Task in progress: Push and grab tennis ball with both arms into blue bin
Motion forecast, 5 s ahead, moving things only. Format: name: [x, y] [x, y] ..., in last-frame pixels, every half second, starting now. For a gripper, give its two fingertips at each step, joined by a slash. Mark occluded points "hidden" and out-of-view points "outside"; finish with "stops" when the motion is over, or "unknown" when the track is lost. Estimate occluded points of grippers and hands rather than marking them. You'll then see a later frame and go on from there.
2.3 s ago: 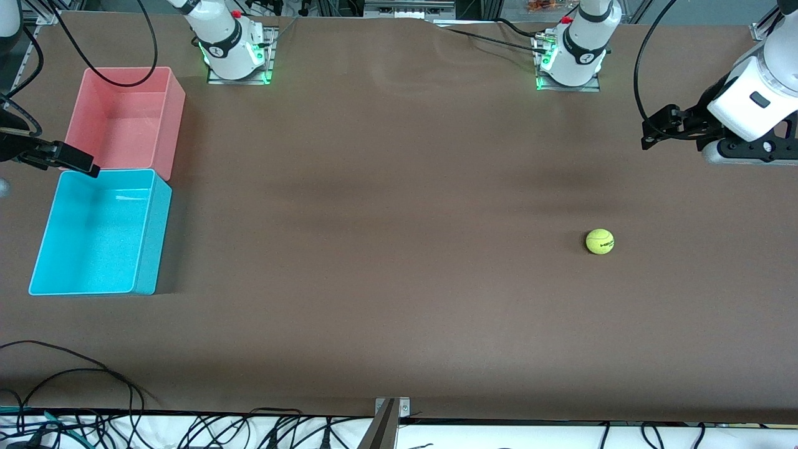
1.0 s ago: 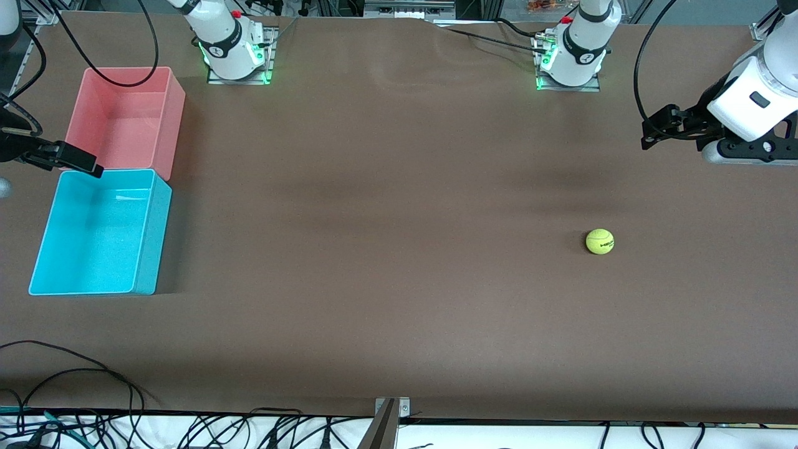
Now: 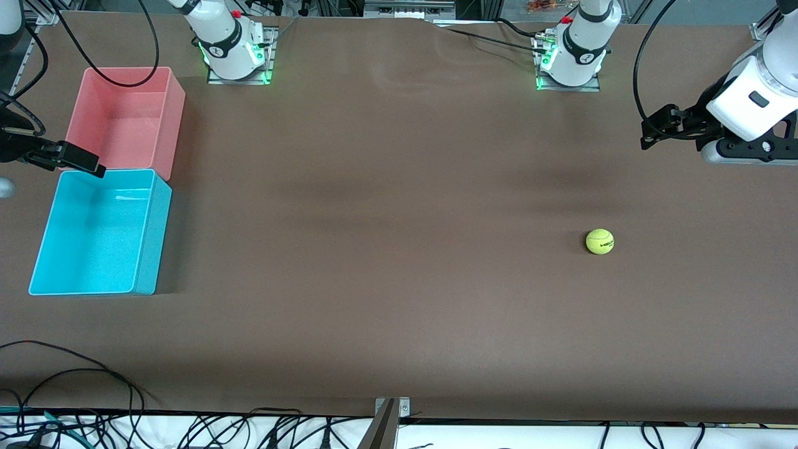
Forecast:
robot's left gripper: [645, 144]/[696, 145] [651, 151]/[702, 152] [643, 159]/[692, 160] [643, 175]/[691, 174] [633, 187]/[680, 187] [640, 201]/[684, 198] [632, 212]/[673, 209] [617, 222]/[654, 220] [611, 224]/[637, 224] [615, 220]/[620, 222] [618, 216]/[622, 220]

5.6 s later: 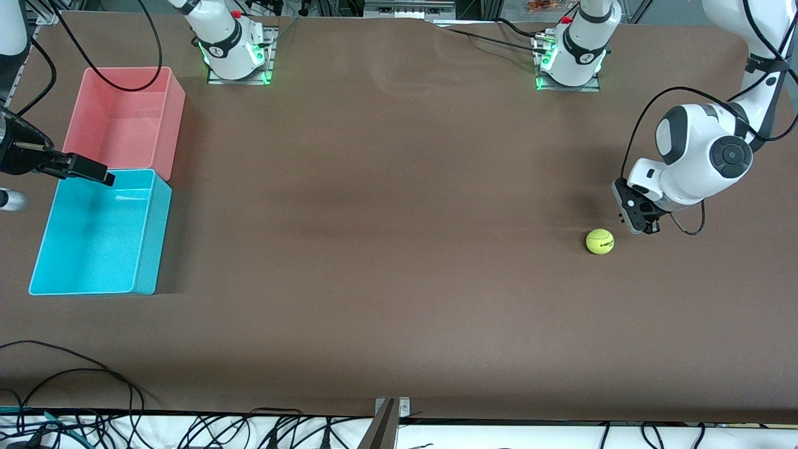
yellow tennis ball: [600, 242] [600, 242] [600, 242] [598, 242] [594, 243] [590, 243] [530, 251] [454, 260] [384, 266] [330, 264] [281, 260]
robot's left gripper: [624, 215]/[626, 220] [627, 224]/[629, 228] [625, 231]/[627, 235] [621, 235]/[622, 240] [618, 239]/[620, 244] [610, 241]/[612, 244] [560, 245]/[562, 249] [571, 246]/[575, 253] [593, 239]/[608, 263] [623, 217]/[649, 247] [643, 206]/[675, 236]
robot's right gripper: [68, 175]/[110, 181] [68, 175]/[111, 181] [69, 176]/[112, 182] [72, 176]/[114, 182] [73, 176]/[114, 182] [73, 177]/[115, 183] [74, 177]/[115, 183] [86, 184]/[127, 189] [119, 212]/[159, 210] [162, 252]/[195, 249] [195, 265]/[227, 258]

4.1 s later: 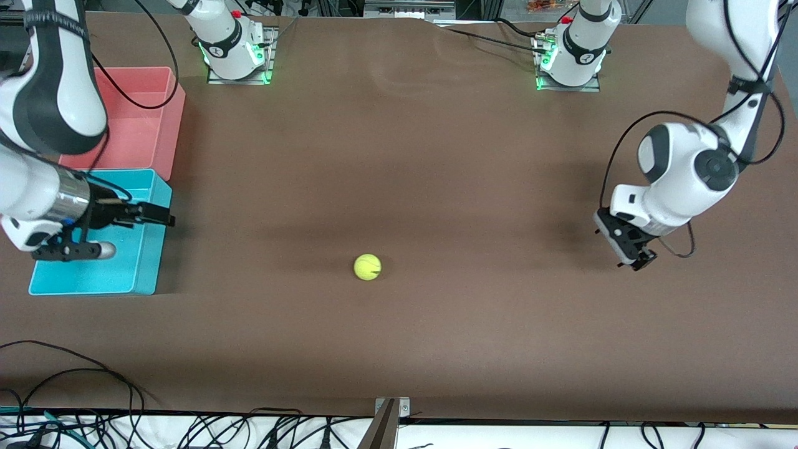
yellow tennis ball: [367, 267] [317, 263] [271, 258] [243, 250] [222, 244] [205, 246] [202, 247] hidden hidden hidden hidden
robot's left gripper: [601, 233]/[621, 263] [628, 212]/[656, 243] [649, 202]/[683, 232] [678, 168]/[726, 193] [673, 139]/[725, 155] [639, 107]/[691, 109] [658, 124]/[709, 122] [670, 130]/[720, 125] stops
robot's right gripper: [134, 224]/[172, 222] [168, 255]/[201, 251] [198, 269]/[230, 263] [216, 278]/[247, 270] [219, 263]/[248, 252] [201, 257]/[231, 244] [186, 267]/[207, 238] [197, 275]/[209, 242] [208, 267]/[217, 234] stops

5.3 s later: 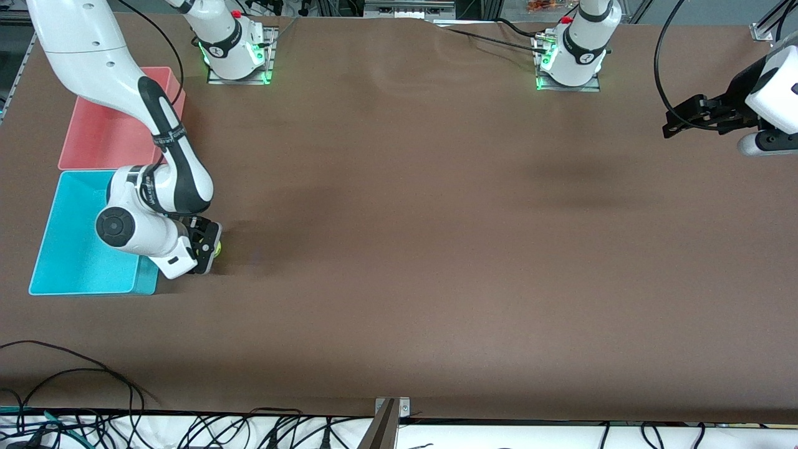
yellow tennis ball: [208, 248] [203, 249] [153, 234] [105, 218] [99, 212] [93, 207] [100, 206] [105, 206] stops
robot's left gripper: [667, 132]/[717, 129] [668, 132]/[717, 129] [667, 132]/[717, 129] [668, 132]/[718, 129] [668, 132]/[718, 129] [668, 132]/[718, 129] [668, 132]/[718, 129] [668, 132]/[718, 129] [668, 132]/[718, 129] [669, 133]/[718, 130] [683, 143]/[731, 138]
robot's right gripper: [202, 262]/[211, 235] [199, 260]/[206, 238] [161, 251]/[171, 228] [85, 227]/[98, 203] [84, 220]/[95, 197] [86, 217]/[98, 196] [92, 216]/[103, 196] [98, 215]/[108, 195] [100, 216]/[110, 196] [98, 218]/[110, 194] [95, 220]/[109, 192]

